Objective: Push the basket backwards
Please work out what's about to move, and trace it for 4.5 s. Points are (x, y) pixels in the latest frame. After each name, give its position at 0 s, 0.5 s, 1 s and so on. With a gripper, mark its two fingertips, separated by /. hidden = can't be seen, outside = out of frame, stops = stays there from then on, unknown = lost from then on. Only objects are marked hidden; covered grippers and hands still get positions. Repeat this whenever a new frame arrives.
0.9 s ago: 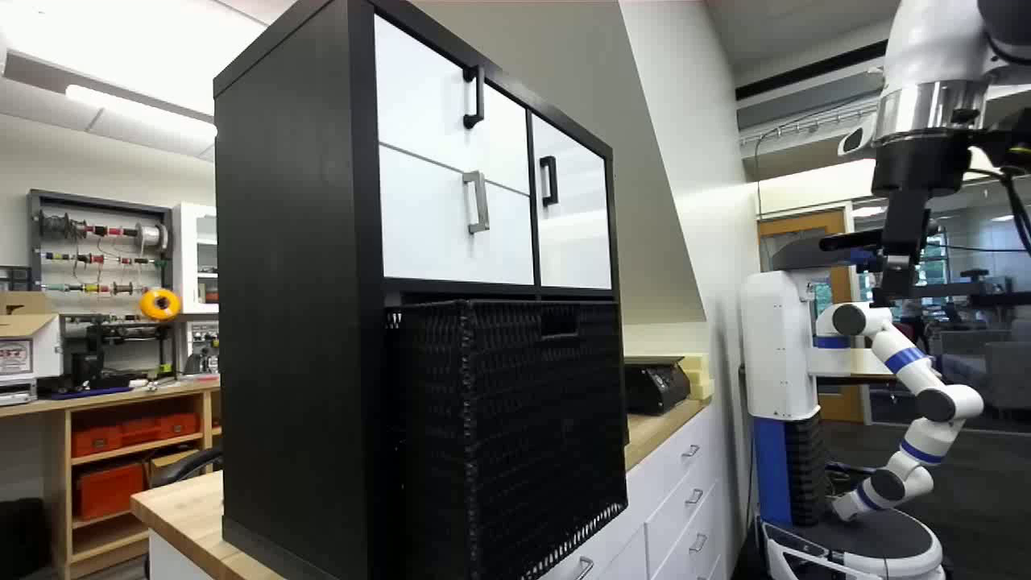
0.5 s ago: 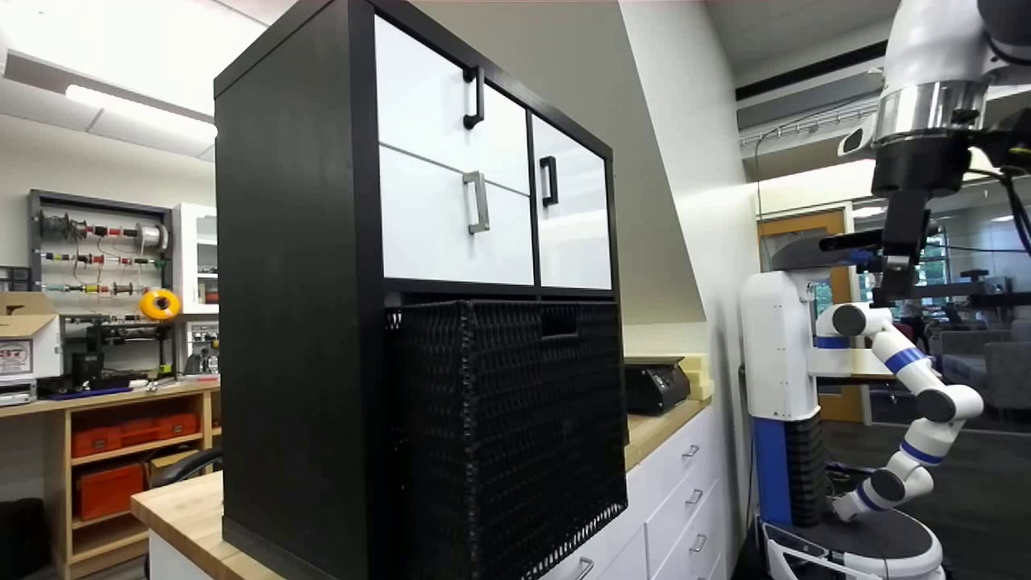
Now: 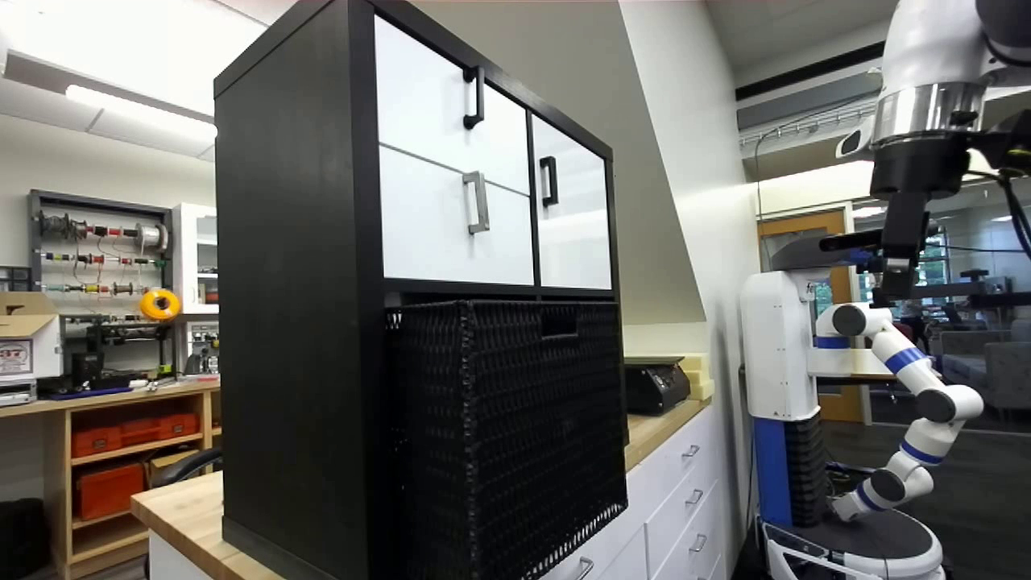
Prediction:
black woven basket: (504, 435) (504, 435) (504, 435) (503, 435) (502, 435) (500, 435) (484, 433) (474, 431) stops
robot gripper: (896, 298)/(886, 303) (862, 325)/(858, 329) (793, 383)/(796, 375) (716, 403)/(726, 392) (640, 422)/(656, 408) (566, 439)/(589, 423) (529, 430)/(558, 417) (506, 429)/(538, 416) (512, 432)/(543, 419) (525, 435)/(554, 422)

